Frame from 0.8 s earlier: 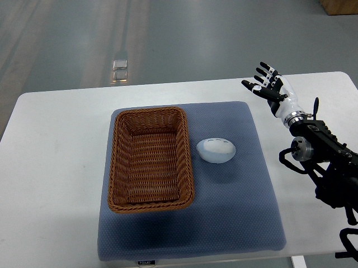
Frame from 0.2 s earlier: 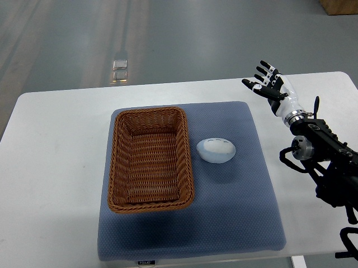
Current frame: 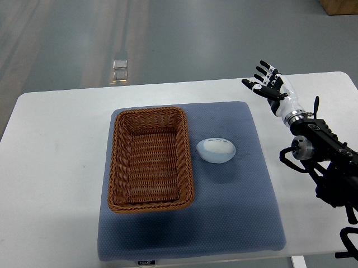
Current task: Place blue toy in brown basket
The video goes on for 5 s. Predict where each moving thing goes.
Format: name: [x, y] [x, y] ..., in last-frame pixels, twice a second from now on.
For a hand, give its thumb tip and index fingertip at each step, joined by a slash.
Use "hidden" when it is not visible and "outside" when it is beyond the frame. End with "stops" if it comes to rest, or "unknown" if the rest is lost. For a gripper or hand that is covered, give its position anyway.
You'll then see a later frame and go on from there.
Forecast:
blue plush toy: [216, 150] [216, 150] [216, 150] [216, 150] [216, 150] [216, 150] [211, 149] [188, 141] [165, 134] [146, 133] [148, 151]
robot hand: [242, 81]/[261, 61] [240, 83]/[258, 63] [231, 93]/[241, 63] [231, 126]/[223, 94] [230, 154]/[207, 122] [225, 163]/[199, 134] [217, 161]/[193, 137] [193, 151]/[172, 129] [168, 142]/[151, 121] [151, 141]/[133, 121] [174, 133]/[160, 110]

